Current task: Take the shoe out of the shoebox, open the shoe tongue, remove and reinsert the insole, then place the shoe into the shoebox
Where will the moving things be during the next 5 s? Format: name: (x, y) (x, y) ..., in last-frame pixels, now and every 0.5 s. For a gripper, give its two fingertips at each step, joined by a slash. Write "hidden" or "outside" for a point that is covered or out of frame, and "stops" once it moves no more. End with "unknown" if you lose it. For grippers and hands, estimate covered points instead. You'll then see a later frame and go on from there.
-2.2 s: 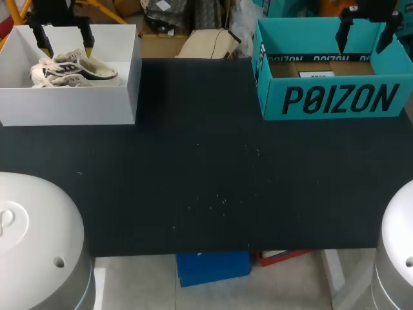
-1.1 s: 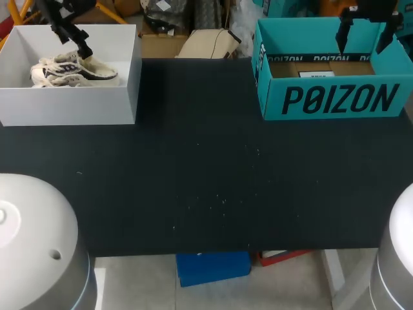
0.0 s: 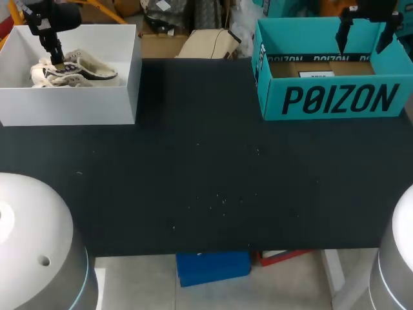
black and white canvas shoe: (76, 87) (76, 87) (76, 87) (76, 87) (76, 83) (73, 70) (99, 66) (145, 72) (193, 103) (208, 139) (209, 154)
robot's left gripper: (61, 59)/(62, 68) (63, 64)/(64, 76) (70, 73)/(70, 83) (80, 82)/(79, 90) (82, 90)/(82, 91) (80, 67)/(79, 67) (85, 31)/(85, 31) (137, 39)/(137, 39) (203, 94)/(203, 94) (214, 126)/(214, 127) (216, 150)/(217, 153)

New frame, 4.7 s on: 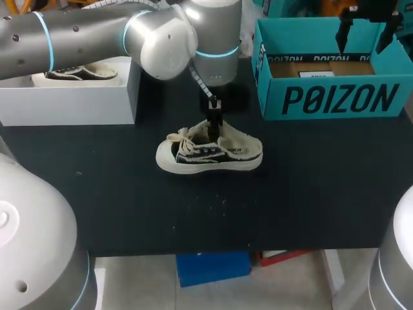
black and white canvas shoe: (209, 151) (210, 156) (210, 160) (210, 164) stops
robot's left gripper: (214, 139)/(214, 140) (223, 142)/(224, 152) (221, 119)/(221, 144) (204, 120)/(204, 149) (204, 120)/(204, 149) (189, 134)/(192, 165) (164, 134)/(165, 164) (157, 136)/(157, 166) stops
robot's right gripper: (342, 53)/(375, 52) (342, 53)/(375, 52) (342, 53)/(375, 52) (342, 53)/(375, 52) (342, 53)/(375, 52) (342, 53)/(375, 52) (342, 53)/(375, 52) (338, 53)/(370, 51) (333, 64)/(358, 51) (332, 88)/(343, 67) (341, 92)/(335, 70)

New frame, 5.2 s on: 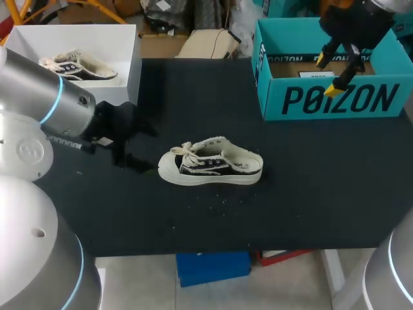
robot's left gripper: (157, 136)/(157, 166) (157, 135)/(157, 166) (157, 135)/(157, 166) (157, 135)/(158, 166) (157, 135)/(158, 166) (157, 135)/(158, 166) (157, 135)/(158, 166) (157, 135)/(158, 166) (157, 135)/(158, 166) (159, 130)/(167, 158) (164, 130)/(181, 154)
robot's right gripper: (327, 94)/(320, 70) (305, 124)/(300, 95) (298, 134)/(291, 105) (276, 154)/(272, 125) (259, 168)/(259, 139) (250, 174)/(251, 146) (246, 176)/(249, 150) (242, 181)/(244, 156) (242, 182)/(244, 160) stops

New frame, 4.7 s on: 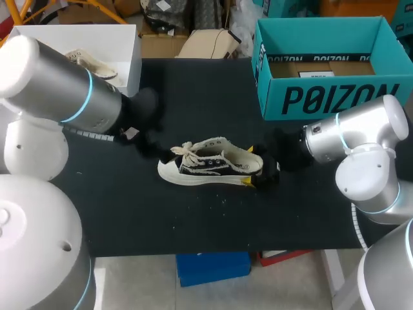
robot's left gripper: (163, 129)/(176, 155) (164, 129)/(181, 153) (179, 136)/(206, 150) (185, 133)/(216, 145) (196, 141)/(227, 151) (197, 148)/(222, 157) (206, 154)/(217, 158) (214, 151)/(214, 151) (203, 143)/(204, 143) (188, 143)/(188, 143) (173, 151)/(174, 151)

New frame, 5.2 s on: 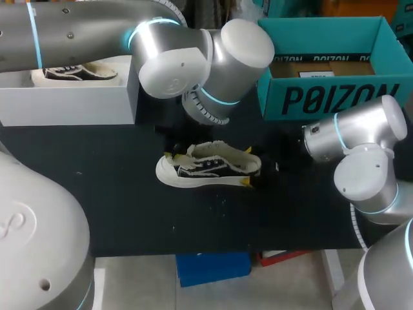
robot's left gripper: (166, 155)/(170, 156) (144, 154)/(171, 157) (132, 162)/(165, 164) (144, 146)/(177, 152) (190, 123)/(204, 129) (219, 125)/(219, 125) (221, 127)/(221, 127) (222, 131)/(222, 131) (226, 135)/(226, 135) (220, 152)/(220, 152) (224, 160)/(224, 160)

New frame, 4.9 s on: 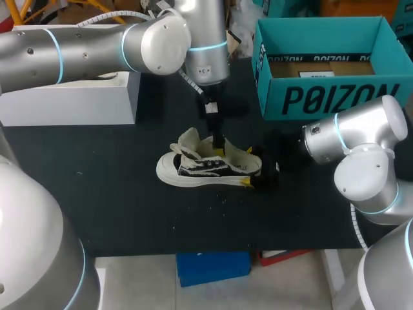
robot's left gripper: (222, 158)/(222, 158) (228, 168)/(228, 168) (229, 177)/(229, 177) (229, 178)/(229, 178) (225, 174)/(225, 180) (219, 174)/(219, 180) (215, 169)/(216, 176) (210, 160)/(211, 168) (209, 164)/(209, 164) (212, 164)/(212, 164) (217, 159)/(217, 159)

